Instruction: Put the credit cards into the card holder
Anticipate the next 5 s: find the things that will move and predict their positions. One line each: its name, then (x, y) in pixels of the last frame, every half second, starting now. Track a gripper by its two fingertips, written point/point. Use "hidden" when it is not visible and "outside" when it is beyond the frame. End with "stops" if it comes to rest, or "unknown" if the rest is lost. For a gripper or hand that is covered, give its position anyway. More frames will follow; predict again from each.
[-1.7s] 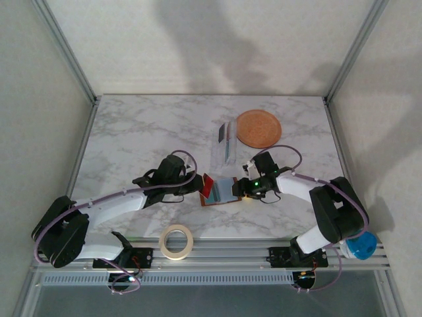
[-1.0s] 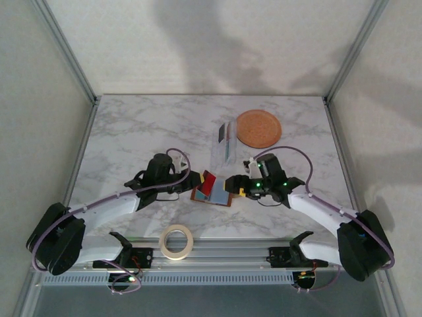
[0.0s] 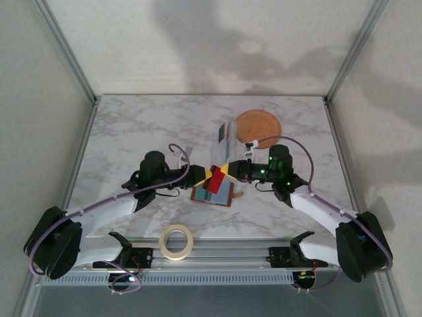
red credit card: (214, 179) (216, 184) (213, 187) (209, 189) (207, 190) (208, 189) (209, 188) (210, 189) (213, 191) stops
robot's left gripper: (209, 176)/(211, 174) (210, 184)/(212, 184) (208, 185)/(208, 185) (201, 190)/(201, 190) (203, 189)/(203, 189) (204, 187)/(204, 187) (205, 187)/(205, 187) (206, 188)/(206, 188) (209, 190)/(209, 190) (212, 190)/(212, 190) (215, 191)/(215, 191)
robot's right gripper: (222, 170)/(222, 170) (222, 174)/(222, 174) (221, 174)/(226, 177) (221, 184)/(231, 188) (223, 189)/(232, 193) (222, 189)/(232, 193) (222, 190)/(231, 194) stops

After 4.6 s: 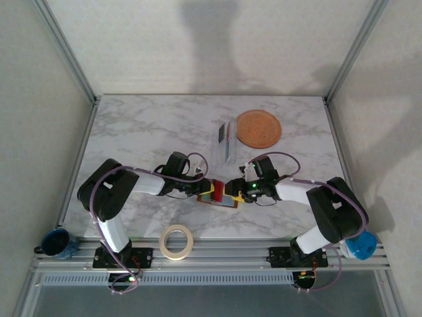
red credit card: (216, 191) (215, 191) (213, 191) (212, 191) (210, 192) (211, 193) (214, 195) (216, 196) (219, 197) (221, 197) (224, 199)
brown leather card holder: (219, 193) (216, 192) (213, 192) (211, 191) (209, 191) (208, 192) (209, 193) (212, 193) (214, 194) stops
robot's left gripper: (213, 190)/(213, 190) (215, 191)/(215, 191) (217, 192)/(221, 191) (205, 186)/(215, 184) (186, 177)/(195, 173) (186, 184)/(189, 182) (186, 185)/(189, 184) (186, 185)/(190, 184) (192, 186)/(197, 184) (194, 185)/(197, 184) (197, 186)/(199, 185)
robot's right gripper: (223, 193)/(232, 197) (223, 192)/(232, 197) (224, 192)/(233, 196) (228, 191)/(242, 194) (214, 191)/(237, 192) (204, 184)/(226, 185) (206, 188)/(227, 187) (212, 189)/(230, 186) (213, 192)/(236, 189) (211, 191)/(234, 192) (217, 193)/(233, 195)

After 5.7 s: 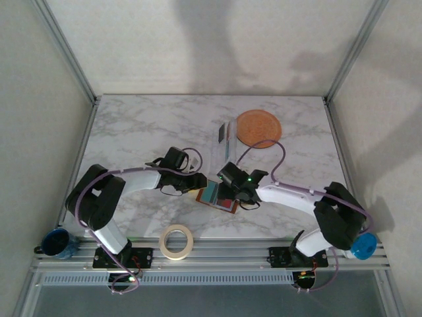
red credit card: (226, 199) (225, 197) (224, 196) (219, 194) (216, 195) (215, 195) hidden hidden hidden hidden hidden
robot's left gripper: (199, 188)/(207, 186) (202, 187)/(211, 185) (202, 188)/(212, 186) (193, 185)/(206, 183) (198, 186)/(209, 183) (212, 188)/(222, 186) (212, 192)/(220, 190) (212, 191)/(218, 189) (211, 190)/(219, 188) (220, 193)/(227, 192) (221, 193)/(228, 191)
robot's right gripper: (224, 194)/(243, 197) (240, 201)/(254, 207) (243, 203)/(243, 203) (240, 201)/(240, 201) (235, 199)/(235, 199) (230, 196)/(230, 196) (229, 194)/(232, 195) (229, 195)/(229, 195) (226, 191)/(233, 193) (233, 187)/(241, 190) (233, 196)/(237, 197)

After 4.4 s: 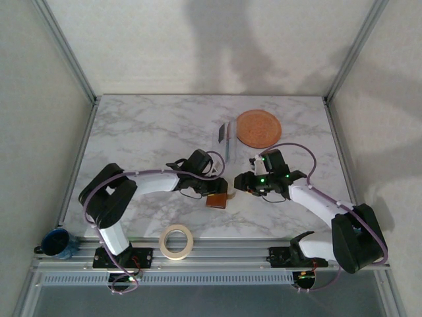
robot's left gripper: (219, 192)/(227, 191) (221, 193)/(228, 191) (219, 191)/(225, 189) (210, 190)/(215, 189) (211, 191)/(215, 189) (211, 190)/(215, 189) (214, 190)/(217, 189) (217, 190)/(219, 189) stops
robot's right gripper: (234, 186)/(241, 189) (234, 195)/(238, 197) (234, 195)/(234, 195) (224, 192)/(224, 192) (222, 197)/(222, 197) (218, 197)/(222, 198) (219, 195)/(223, 196) (221, 193)/(222, 193) stops

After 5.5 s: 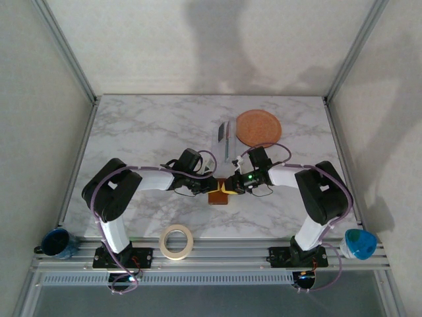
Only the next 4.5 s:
robot's left gripper: (218, 188)/(218, 188) (218, 189)/(218, 189) (217, 189)/(217, 189) (217, 190)/(217, 190) (215, 189)/(215, 189) (187, 162)/(197, 156) (129, 138)/(151, 126) (115, 166)/(139, 162) (114, 156)/(137, 151) (113, 153)/(136, 149)
robot's right gripper: (222, 190)/(223, 191) (222, 191)/(224, 192) (222, 189)/(224, 189) (219, 191)/(220, 192) (219, 191)/(219, 191) (213, 180)/(222, 181) (255, 142)/(279, 145) (277, 158)/(299, 161) (278, 154)/(300, 157) (278, 154)/(300, 157)

